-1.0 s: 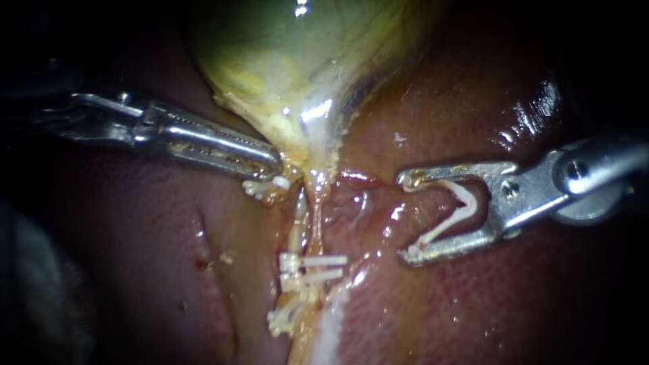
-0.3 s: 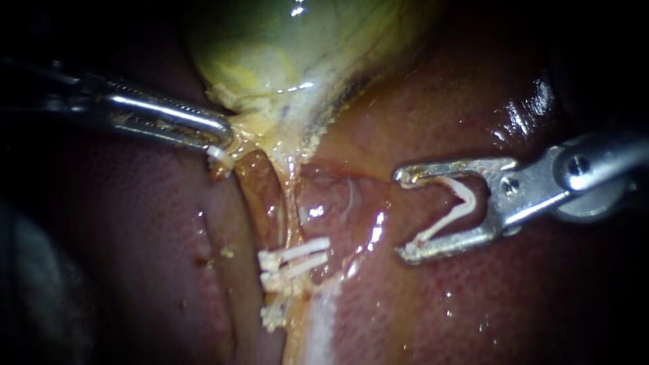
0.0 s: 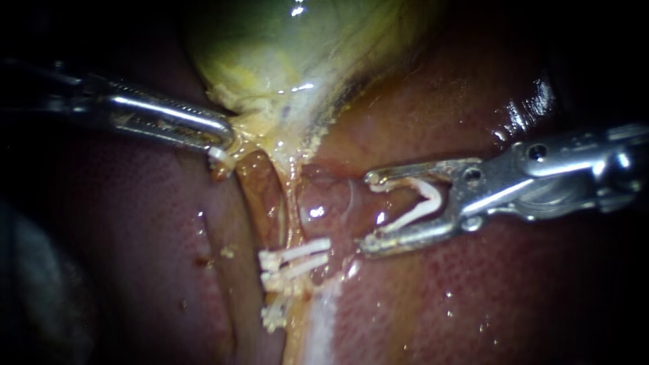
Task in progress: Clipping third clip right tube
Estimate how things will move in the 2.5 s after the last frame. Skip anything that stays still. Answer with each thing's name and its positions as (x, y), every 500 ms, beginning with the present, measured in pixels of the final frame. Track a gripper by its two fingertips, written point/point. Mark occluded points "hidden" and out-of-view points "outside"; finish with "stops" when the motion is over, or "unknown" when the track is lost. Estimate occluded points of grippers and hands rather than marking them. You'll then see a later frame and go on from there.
white surgical clip: (408, 208) (332, 201) (274, 186) (272, 170) (272, 162) (274, 157)
right gripper: (366, 179)/(358, 246) (303, 172)/(285, 229) (246, 168)/(226, 205) (237, 154)/(219, 190) (232, 149)/(219, 176) (230, 151)/(223, 165)

